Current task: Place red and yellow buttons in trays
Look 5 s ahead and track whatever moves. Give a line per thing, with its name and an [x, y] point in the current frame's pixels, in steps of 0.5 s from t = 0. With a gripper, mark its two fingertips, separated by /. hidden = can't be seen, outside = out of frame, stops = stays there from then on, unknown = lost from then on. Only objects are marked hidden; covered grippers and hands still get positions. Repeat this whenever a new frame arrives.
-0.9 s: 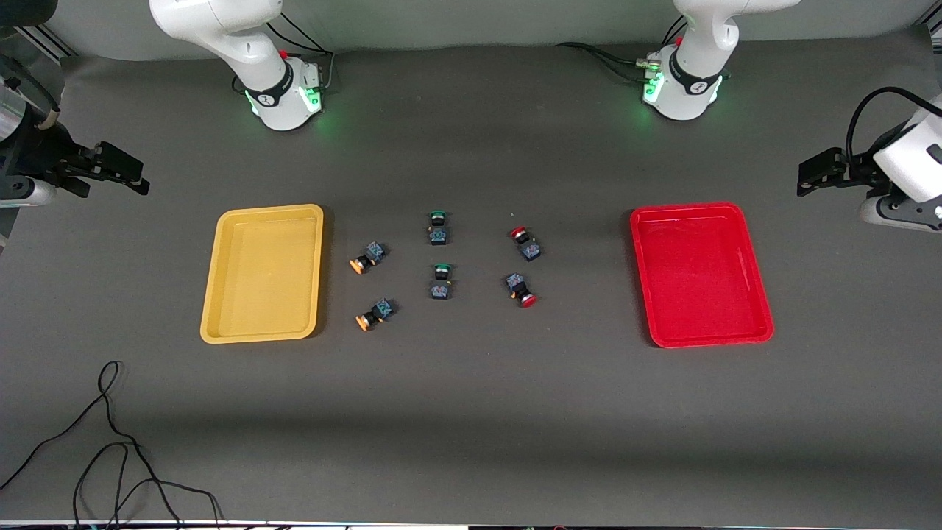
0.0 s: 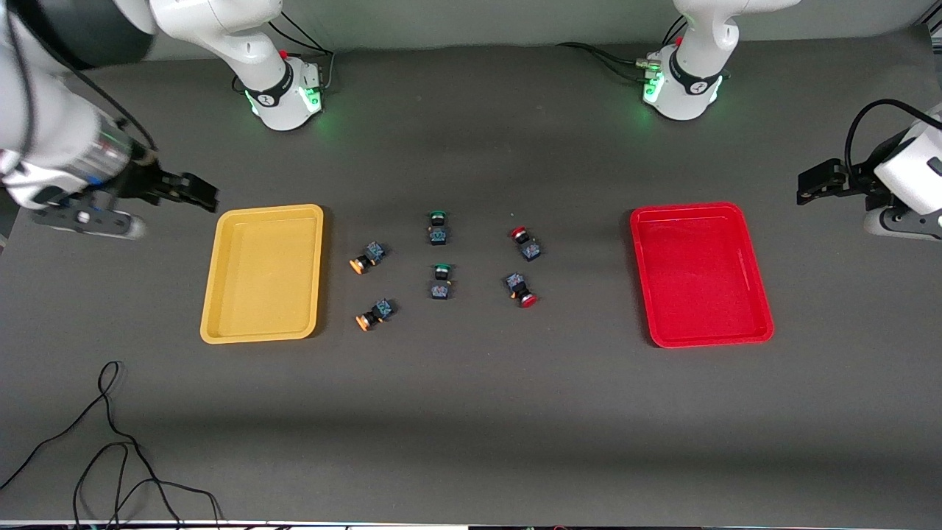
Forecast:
yellow-capped push button: [367, 258] [367, 258] [367, 258] [367, 258] [367, 258] [359, 251] [304, 236] [260, 231] [263, 235] stops
red-capped push button: [525, 243] [525, 243] [525, 243] [525, 243] hidden hidden hidden hidden hidden [678, 248] [675, 266]
robot's left gripper: [801, 199]/[865, 204] [770, 200]/[832, 205] [689, 190]/[749, 192] [583, 205]/[634, 199] [527, 244]/[569, 235] [519, 252]/[555, 243] [522, 254]/[548, 246] [533, 258]/[549, 253] [616, 244]/[635, 242] [672, 263]/[691, 264] [670, 276]/[688, 277]
robot's right gripper: [162, 200]/[214, 208] [246, 222]/[285, 241] [296, 234]/[324, 257] [349, 244]/[372, 269] [356, 248]/[377, 271] [361, 254]/[371, 265] [289, 233]/[301, 245] [255, 228]/[266, 238] [261, 237]/[273, 245] [248, 239]/[274, 257] [298, 265]/[324, 292]

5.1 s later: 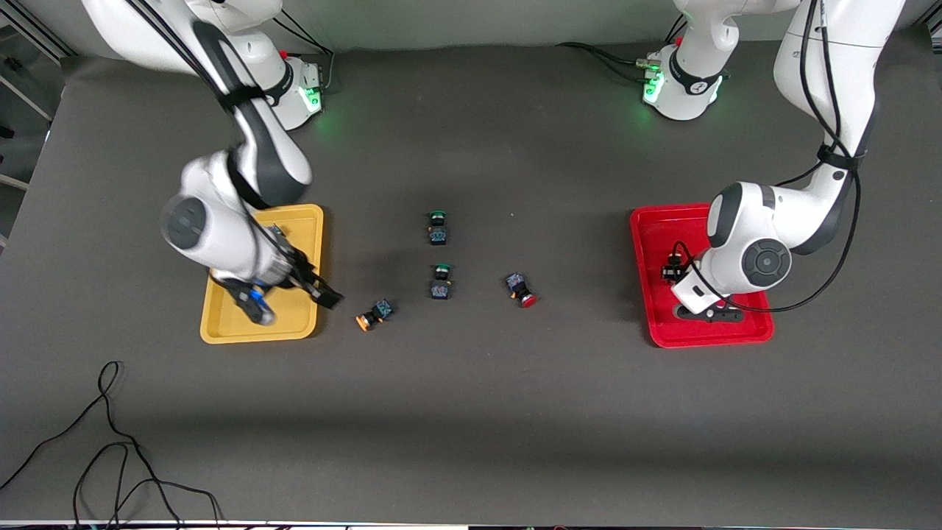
yellow-capped push button: [375, 314] [375, 314] [358, 309] [340, 304] [318, 302] [295, 300] [271, 298] stops
red-capped push button: [520, 290] [520, 290] [520, 290] [520, 290] [520, 293] [520, 296] [520, 300] [590, 281] [667, 265] [715, 265] [717, 265]
robot's left gripper: [669, 276]/[690, 277] [678, 276]/[722, 277] [617, 281]/[660, 270] [522, 283]/[559, 265] [508, 295]/[541, 278] [512, 293]/[530, 283] [518, 299]/[532, 291] [585, 284]/[603, 279] [681, 256]/[699, 258] [714, 261]/[730, 264] [731, 256]/[773, 266]
robot's right gripper: [311, 271]/[337, 299] [359, 302]/[381, 329] [366, 305]/[383, 325] [356, 306]/[367, 319] [249, 294]/[263, 304] [260, 293]/[272, 302] [243, 284]/[271, 302] [161, 227]/[200, 240] [126, 207]/[171, 213] [117, 209]/[166, 209] [116, 208]/[166, 208]

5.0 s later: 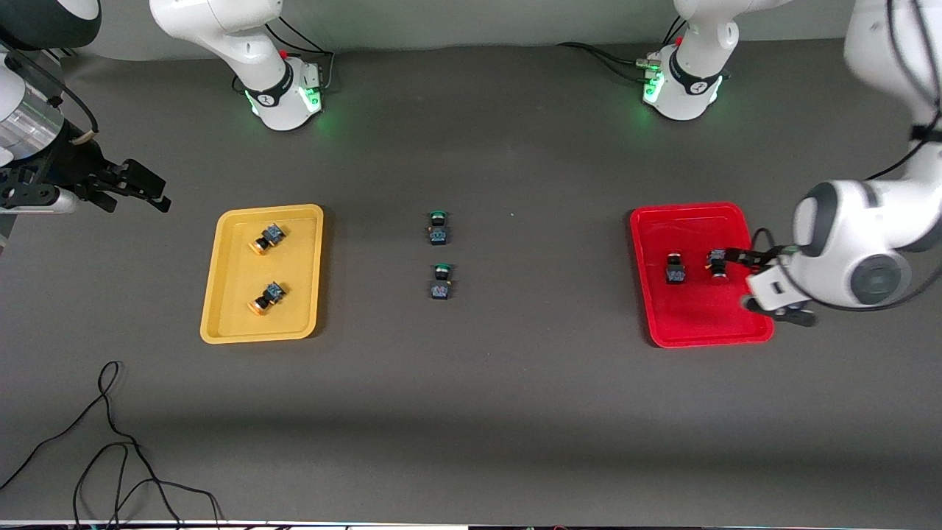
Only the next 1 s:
robot's left gripper: [733, 256]/[775, 266] [797, 213]/[853, 224] [808, 186]/[872, 199]

